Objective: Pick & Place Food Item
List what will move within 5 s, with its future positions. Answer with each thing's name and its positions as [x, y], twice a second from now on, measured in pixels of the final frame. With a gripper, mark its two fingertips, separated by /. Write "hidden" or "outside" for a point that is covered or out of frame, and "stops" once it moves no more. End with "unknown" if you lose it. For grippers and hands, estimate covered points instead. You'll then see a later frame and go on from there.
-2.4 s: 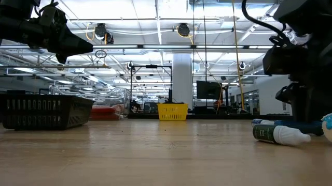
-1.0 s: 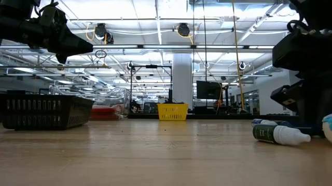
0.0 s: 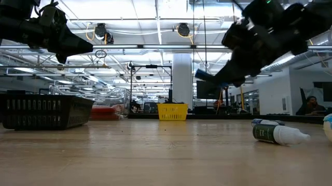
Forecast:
dark blue tube: [212, 80] [181, 85] [170, 95] [171, 101] [172, 104] [172, 106] [173, 110] [173, 114] stops
robot's right gripper: [214, 79]/[212, 81] [180, 86]/[180, 87] [170, 93]/[171, 94] [172, 100]/[173, 100] [174, 102]/[176, 102] [176, 104]/[178, 104] [177, 105]/[179, 105] [178, 105]/[179, 105] [177, 105]/[179, 105] [176, 104]/[179, 105] [170, 68]/[171, 72]

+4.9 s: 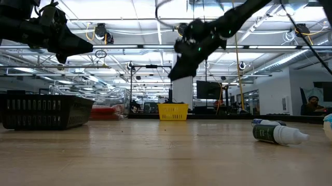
dark bottle with white cap: [279, 126] [279, 126] [279, 126] [294, 127] [319, 127] hidden hidden [313, 132] [316, 133] stops
robot's right gripper: [169, 76]/[171, 79] [208, 63]/[204, 67] [259, 88]/[255, 93] [283, 110]/[278, 119] [304, 120]/[299, 126] [313, 92]/[298, 99] outside/[319, 128] [326, 120]/[300, 119] [270, 98]/[259, 99] [261, 111]/[259, 115] [261, 130]/[257, 130]

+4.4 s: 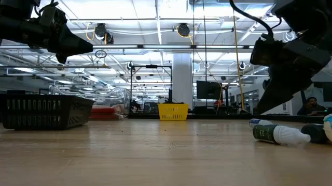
blue-labelled bottle with white cap: [262, 125] [261, 125] [249, 116] [218, 93] [187, 74] [175, 89] [174, 102] [174, 105] hidden hidden hidden
robot's right gripper: [260, 107]/[258, 111] [259, 129]/[257, 129] [254, 127]/[252, 126] [208, 90]/[207, 92] [183, 73]/[183, 74] [171, 88]/[172, 88] [174, 100]/[175, 101] [173, 99]/[175, 100] [174, 101]/[179, 102] [173, 67]/[175, 71] [227, 34]/[217, 46]

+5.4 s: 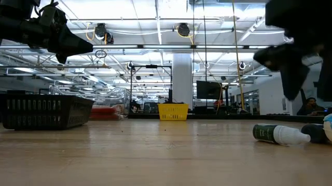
dark bottle with white cap: [316, 133] [316, 133] [313, 133] [277, 116] [233, 95] [189, 74] [178, 65] [170, 84] [171, 102] stops
robot's right gripper: [319, 91]/[290, 94] [326, 109]/[294, 112] [331, 137]/[300, 134] [292, 127]/[283, 126] [225, 84]/[222, 86] [189, 75]/[189, 76] [175, 62]/[176, 64] [168, 87]/[170, 88] [170, 102]/[171, 102] stops

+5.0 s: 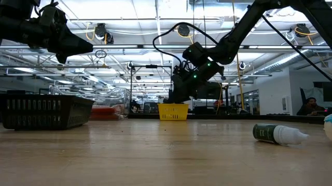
green-labelled dropper bottle: [280, 134] [280, 134] [280, 134] [280, 134] [280, 134] [280, 134] [280, 134] [271, 133] [258, 132] [244, 130] [237, 129]
robot's right gripper: [168, 102]/[170, 103] [169, 103]/[171, 104] [169, 103]/[171, 104] [169, 103]/[171, 104] [169, 103]/[171, 104] [166, 94]/[169, 96] [169, 56]/[167, 61] [257, 66]/[232, 76] [302, 124]/[249, 124] [264, 127]/[226, 125] [243, 133]/[223, 128]

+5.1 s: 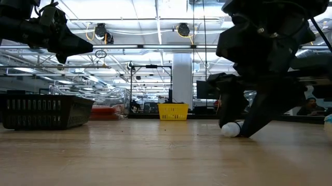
green-labelled dropper bottle: [236, 129] [234, 129] [212, 115] [192, 90] [172, 64] [175, 65] [176, 81] [175, 99] [175, 108] hidden hidden
robot's right gripper: [243, 134]/[224, 129] [239, 132]/[229, 130] [220, 117]/[213, 116] [192, 72]/[189, 74] [174, 63]/[173, 65] [177, 68]/[178, 69] [173, 74]/[174, 75] [175, 102]/[177, 103] [174, 103]/[177, 103] [178, 91]/[182, 94] [226, 62]/[226, 68]

